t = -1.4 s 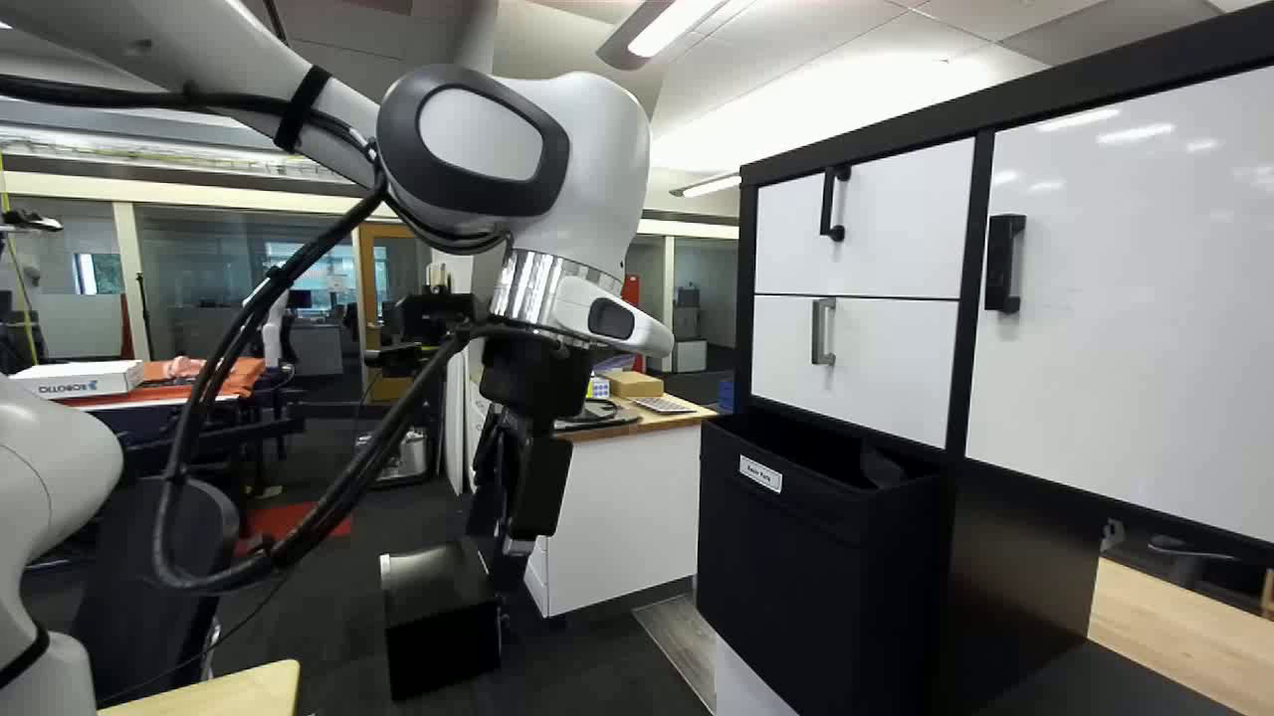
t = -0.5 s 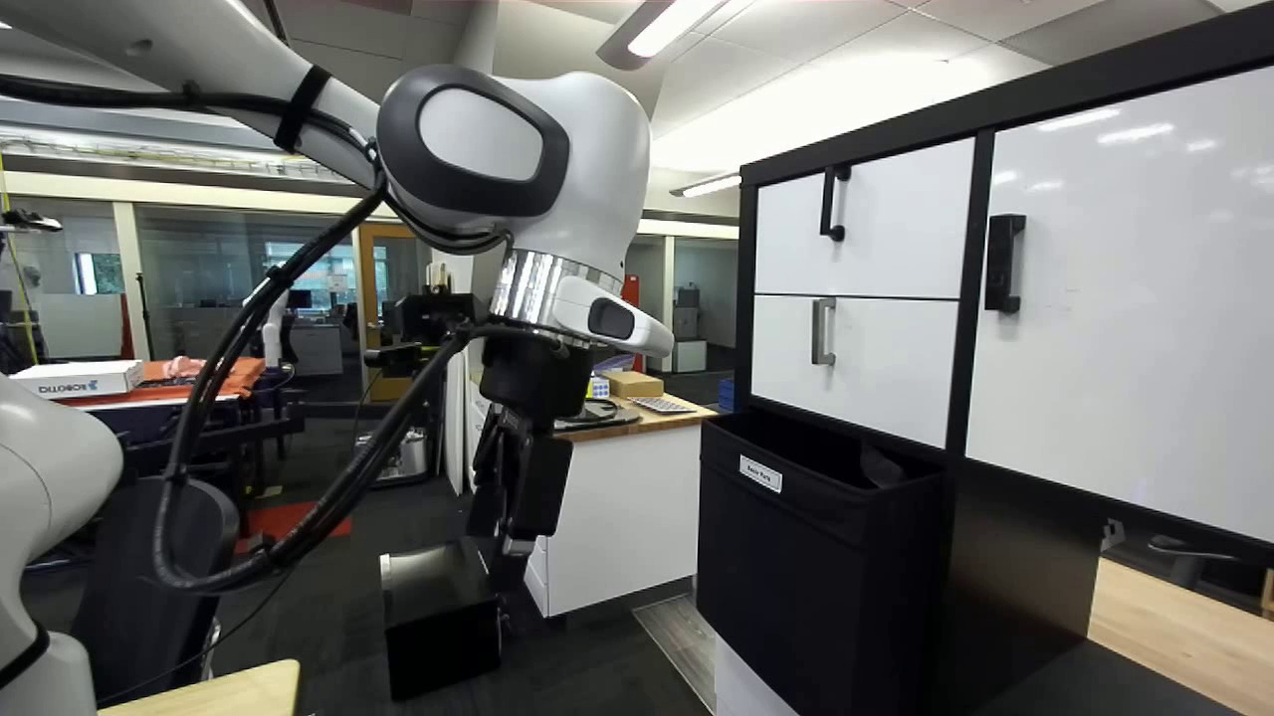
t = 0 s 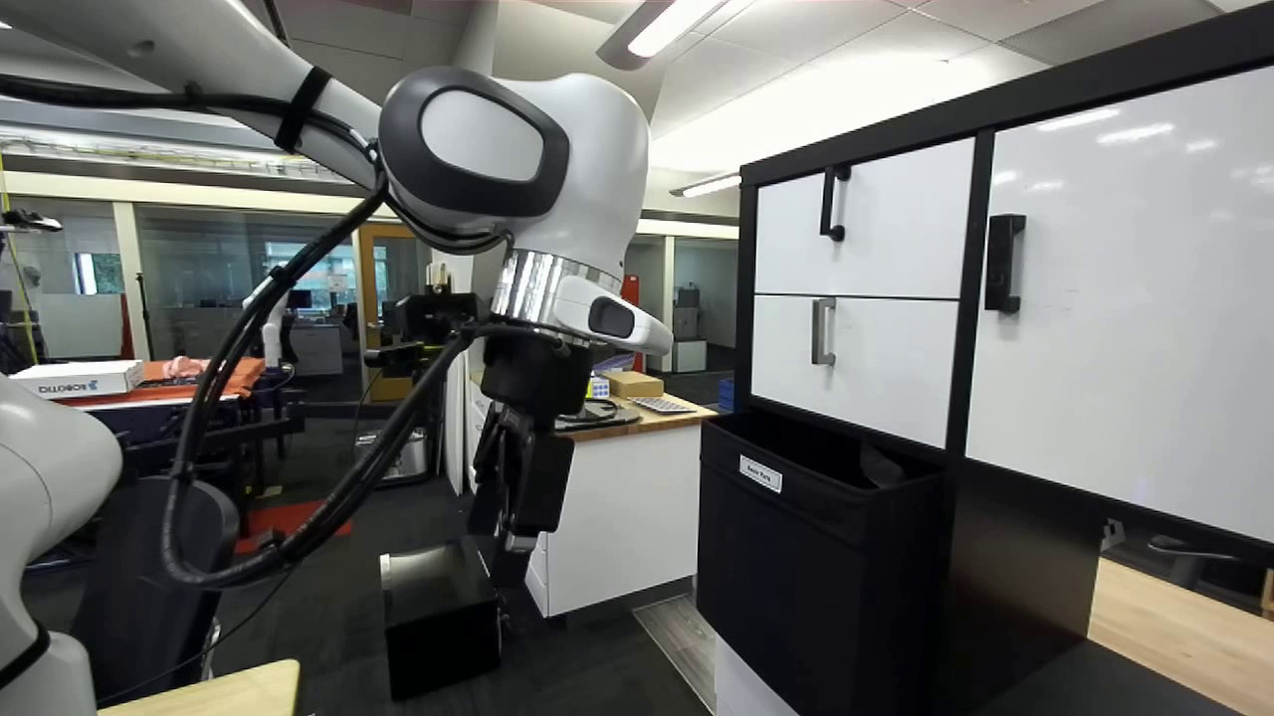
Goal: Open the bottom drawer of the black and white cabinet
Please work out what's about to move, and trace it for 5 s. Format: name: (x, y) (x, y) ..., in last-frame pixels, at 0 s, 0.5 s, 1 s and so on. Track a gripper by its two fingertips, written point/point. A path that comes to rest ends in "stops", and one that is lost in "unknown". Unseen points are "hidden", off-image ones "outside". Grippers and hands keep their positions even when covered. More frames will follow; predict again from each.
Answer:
gripper: (507, 584)/(483, 536) (556, 535)/(521, 500) (642, 454)/(596, 434) (716, 398)/(669, 381) (747, 387)/(700, 370) (747, 386)/(700, 369) (759, 373)/(711, 358) (784, 352)/(736, 342) (810, 344)/(763, 337) (825, 337)/(776, 333) (833, 336)/(786, 334)

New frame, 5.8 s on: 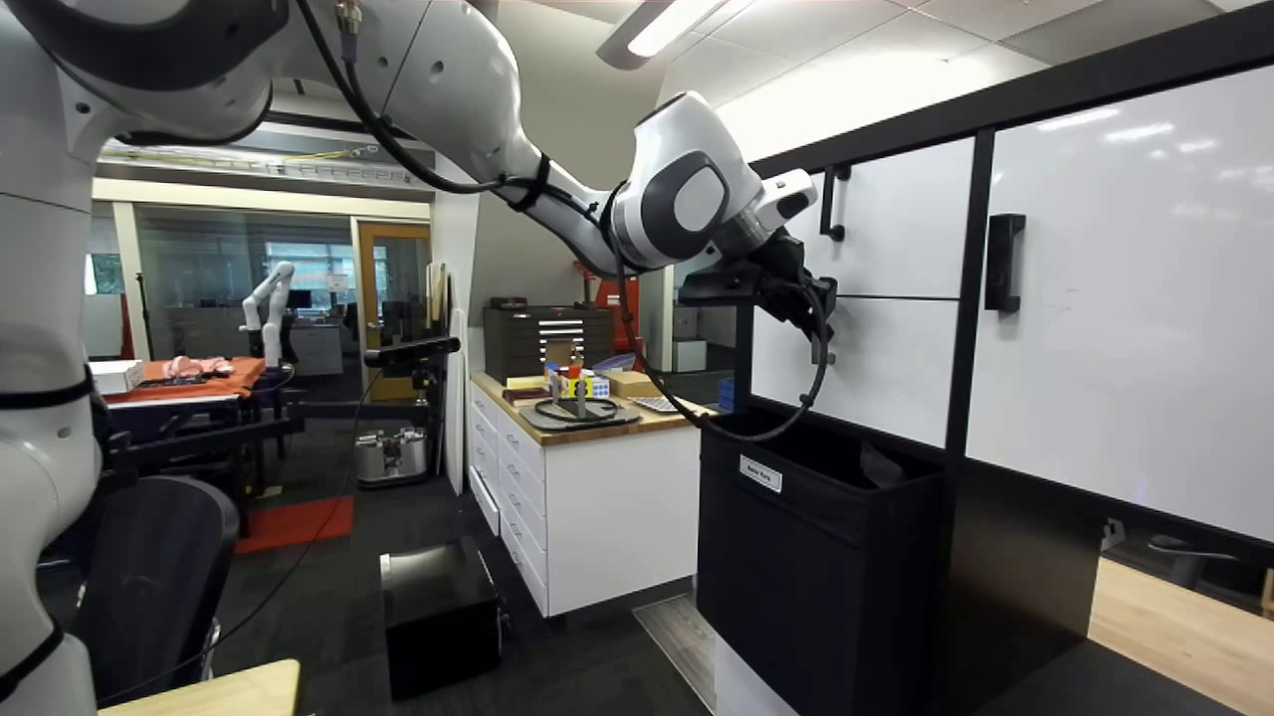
white drawer with silver handle: (850, 366) (849, 366) (846, 367) (836, 369) (822, 373) (809, 377) (801, 379) (793, 381) (785, 383) stops
gripper: (827, 338)/(818, 338) (827, 338)/(819, 338) (822, 339)/(814, 338) (801, 339)/(794, 338) (773, 341)/(765, 340) (746, 344)/(739, 342) (728, 346)/(721, 344) (711, 348)/(704, 346) (694, 351)/(688, 349) (686, 361)/(679, 358) (652, 513)/(633, 491)

